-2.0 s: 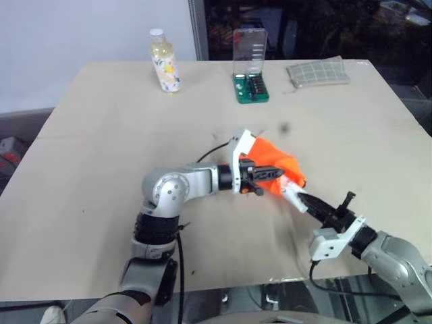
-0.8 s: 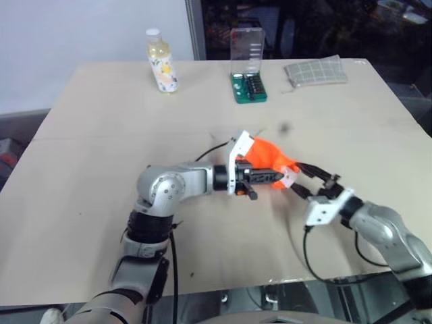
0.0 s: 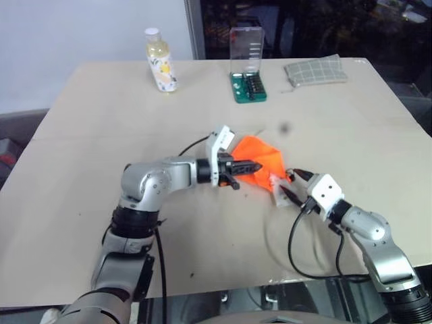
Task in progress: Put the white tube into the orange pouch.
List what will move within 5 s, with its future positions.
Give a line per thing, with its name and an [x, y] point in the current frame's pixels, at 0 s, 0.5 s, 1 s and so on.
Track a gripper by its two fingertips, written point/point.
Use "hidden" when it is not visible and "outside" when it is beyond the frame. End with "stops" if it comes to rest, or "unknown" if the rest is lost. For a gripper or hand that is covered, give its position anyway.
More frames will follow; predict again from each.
orange drawstring pouch: [259, 163] [259, 163] [258, 163] [258, 163] [262, 158] [272, 150] [289, 142] [290, 130] [296, 133] [294, 145] [291, 151]
white tube: [281, 191] [280, 190] [278, 192] [279, 188] [286, 169] [285, 144] [296, 115] [283, 120] [291, 114] [294, 131] [288, 141]
left gripper: [262, 167]/[261, 165] [262, 168]/[261, 166] [263, 169]/[262, 167] [263, 171]/[262, 169] [265, 168]/[264, 166] [275, 151]/[274, 149] [281, 112]/[279, 110] [272, 134]/[271, 132] [274, 105]/[266, 100] [303, 63]/[291, 59] [315, 55]/[303, 52]
right gripper: [279, 186]/[293, 169] [302, 185]/[315, 168] [284, 182]/[292, 163] [288, 168]/[289, 164] [309, 140]/[313, 136] [335, 101]/[342, 95] [354, 74]/[363, 66] [347, 50]/[356, 41] [347, 46]/[356, 37] [326, 59]/[333, 50] [311, 68]/[318, 60]

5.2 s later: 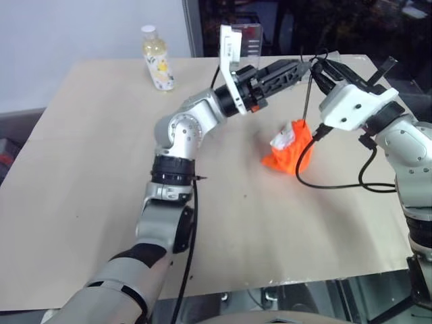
white tube: [284, 138] [284, 136] [284, 138] [283, 140] [282, 142] [279, 143] [279, 143] [276, 125] stops
left gripper: [311, 64]/[299, 61] [315, 68]/[302, 64] [313, 57]/[308, 55] [308, 55]/[305, 55] [302, 63]/[298, 62] [313, 64]/[308, 63] [310, 63]/[307, 62] [318, 28]/[316, 26] [317, 26]/[315, 24] [306, 28]/[304, 27] [309, 32]/[307, 30]
right gripper: [311, 67]/[317, 59] [313, 65]/[319, 57] [309, 68]/[317, 59] [307, 71]/[314, 62] [306, 74]/[313, 65] [305, 76]/[313, 67] [304, 76]/[312, 67] [304, 75]/[311, 67] [283, 103]/[304, 81] [306, 82]/[325, 72] [290, 85]/[308, 74]

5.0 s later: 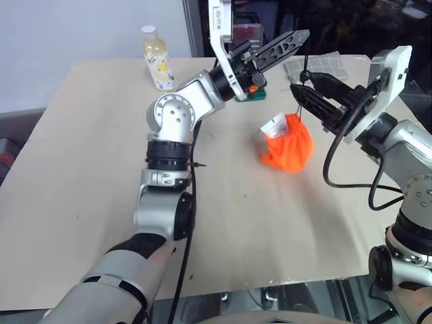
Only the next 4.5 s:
orange drawstring pouch: [288, 145] [288, 145] [288, 146] [288, 146] [286, 141] [282, 132] [277, 122] [274, 140] [257, 134] [248, 134]
white tube: [275, 127] [275, 126] [276, 128] [276, 129] [277, 121] [279, 107] [281, 94] [279, 114] [257, 110] [254, 107]
right gripper: [290, 85]/[308, 74] [291, 81]/[309, 71] [293, 78]/[304, 71] [295, 81]/[303, 75] [294, 78]/[302, 73] [292, 69]/[300, 63] [290, 59]/[298, 54] [280, 95]/[288, 90] [273, 117]/[294, 110] [289, 122]/[309, 114]

